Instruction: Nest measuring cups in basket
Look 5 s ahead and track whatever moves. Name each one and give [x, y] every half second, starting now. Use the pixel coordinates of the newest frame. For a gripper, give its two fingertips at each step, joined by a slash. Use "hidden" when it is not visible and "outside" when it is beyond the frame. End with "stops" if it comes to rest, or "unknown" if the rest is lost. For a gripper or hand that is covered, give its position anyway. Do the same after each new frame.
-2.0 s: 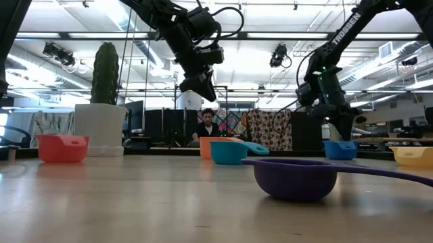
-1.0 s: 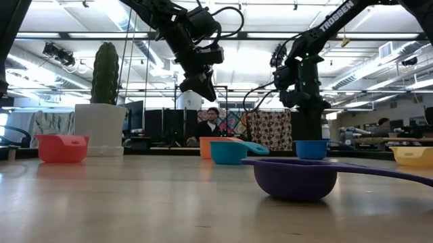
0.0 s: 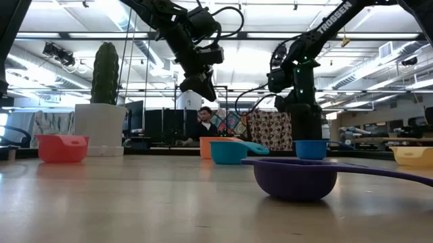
blue measuring cup: [313, 149] [312, 149] [304, 147] [296, 137] [273, 122] [248, 107] [218, 93] [206, 88] [208, 112] [214, 120] [219, 128]
robot's left gripper: [215, 98]/[214, 101] [215, 98]/[214, 101] [215, 98]/[214, 101] [214, 98]/[213, 101] [201, 90]/[200, 92] [176, 82]/[176, 83] [171, 78]/[171, 79] [167, 65]/[168, 66] [166, 60]/[167, 60] stops
robot's right gripper: [306, 139]/[308, 139] [311, 148]/[312, 147] [304, 144]/[304, 144] [297, 126]/[297, 126] [273, 111]/[273, 111] [250, 105]/[250, 105] [216, 86]/[216, 86] [213, 87]/[214, 88] [216, 110]/[216, 111] [224, 113]/[224, 113] [225, 130]/[226, 131]

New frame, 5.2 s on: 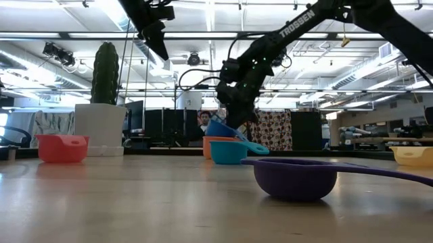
blue measuring cup: [221, 131] [221, 145] stops
coral red measuring cup: [63, 148] [63, 148] [63, 148] [63, 148] [63, 148] [63, 148] [63, 148] [62, 148] [61, 146] [60, 145] [126, 113]
robot's left gripper: [167, 60]/[168, 60] [167, 60]/[168, 60] [161, 63]/[162, 64] [111, 69]/[115, 66] [89, 72]/[97, 72] [80, 110]/[90, 111] [82, 132]/[92, 132] [83, 133]/[93, 133] [80, 149]/[90, 150] [85, 153]/[86, 153] [147, 116]/[148, 116]
robot's right gripper: [227, 132]/[227, 133] [226, 130]/[228, 133] [243, 88]/[244, 90] [258, 41]/[258, 42] [268, 28]/[268, 29] [270, 24]/[270, 25] [270, 24]/[270, 25] [270, 24]/[270, 25] [269, 23]/[269, 24] [268, 23]/[268, 24] [276, 19]/[276, 20]

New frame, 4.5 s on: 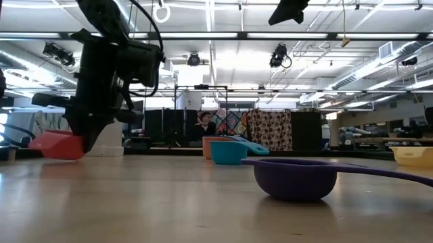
coral red measuring cup: [60, 145] [126, 113] [185, 102] [211, 115] [213, 126] [211, 131] [209, 137] [209, 139] stops
robot's left gripper: [85, 153]/[86, 153] [147, 116]/[148, 116] [203, 99]/[204, 98] [228, 116]/[229, 116] [225, 131]/[226, 131] [224, 131]/[229, 130] [223, 131]/[225, 131] [220, 131]/[222, 131] [222, 123]/[226, 122] [184, 97]/[187, 97] [178, 126]/[178, 126]
robot's right gripper: [268, 23]/[268, 24] [276, 19]/[276, 20] [283, 18]/[283, 18] [285, 21]/[285, 21] [285, 21]/[285, 21] [285, 20]/[285, 21] [285, 21]/[285, 21] [285, 21]/[286, 21] [285, 21]/[286, 21] [275, 58]/[275, 59] [261, 97]/[261, 97]

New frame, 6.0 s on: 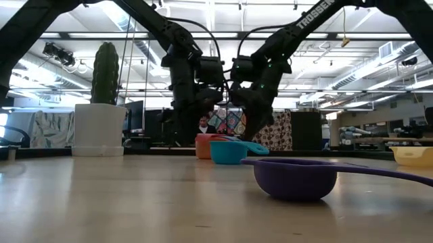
robot's left gripper: [193, 143]/[193, 143] [200, 141]/[200, 141] [200, 141]/[200, 141] [203, 140]/[203, 140] [210, 138]/[210, 138] [220, 135]/[221, 135] [210, 133]/[210, 132] [175, 82]/[175, 82] [157, 67]/[157, 66] [187, 68]/[189, 65] [204, 103]/[202, 102]
robot's right gripper: [245, 140]/[245, 140] [239, 137]/[239, 137] [242, 141]/[242, 141] [239, 140]/[239, 140] [238, 141]/[238, 141] [236, 135]/[236, 135] [245, 134]/[245, 134] [279, 89]/[279, 89] [292, 84]/[292, 86] [295, 86]/[293, 89] [297, 88]/[295, 90]

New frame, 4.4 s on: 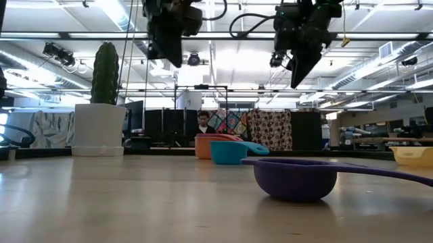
teal measuring cup: [231, 152] [231, 152] [231, 152] [231, 152] [229, 153] [214, 145] [221, 101] [216, 111] [215, 124] [215, 134] [215, 137]
robot's left gripper: [180, 67]/[181, 65] [201, 95]/[199, 93] [222, 120]/[219, 120] [223, 134]/[220, 134] [221, 155]/[217, 156] [207, 150]/[206, 150] [217, 107]/[216, 107] [213, 116]/[213, 116] [210, 134]/[210, 134] [209, 135]/[206, 135] [209, 113]/[208, 111]
robot's right gripper: [294, 84]/[292, 87] [297, 88]/[295, 90] [297, 88]/[295, 90] [298, 89]/[295, 90] [298, 89]/[296, 91] [299, 89]/[297, 91] [301, 90]/[298, 92] [301, 91]/[298, 92] [301, 92]/[299, 93] [300, 92]/[298, 94] [287, 87]/[286, 89]

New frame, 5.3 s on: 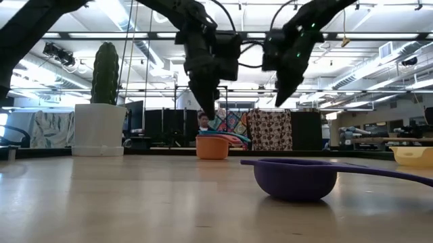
robot's left gripper: [212, 119]/[211, 118] [217, 119]/[217, 119] [220, 137]/[220, 137] [224, 139]/[224, 139] [227, 143]/[227, 143] [235, 140]/[235, 140] [215, 140]/[215, 140] [205, 138]/[205, 138] [204, 144]/[204, 144] [208, 145]/[208, 145] [210, 148]/[210, 148]
robot's right gripper: [276, 106]/[276, 107] [266, 135]/[266, 135] [256, 134]/[256, 134] [246, 135]/[246, 135] [245, 139]/[245, 139] [245, 134]/[245, 134] [249, 138]/[249, 138] [245, 137]/[245, 137] [240, 135]/[240, 136] [239, 135]/[239, 135] [233, 140]/[233, 140]

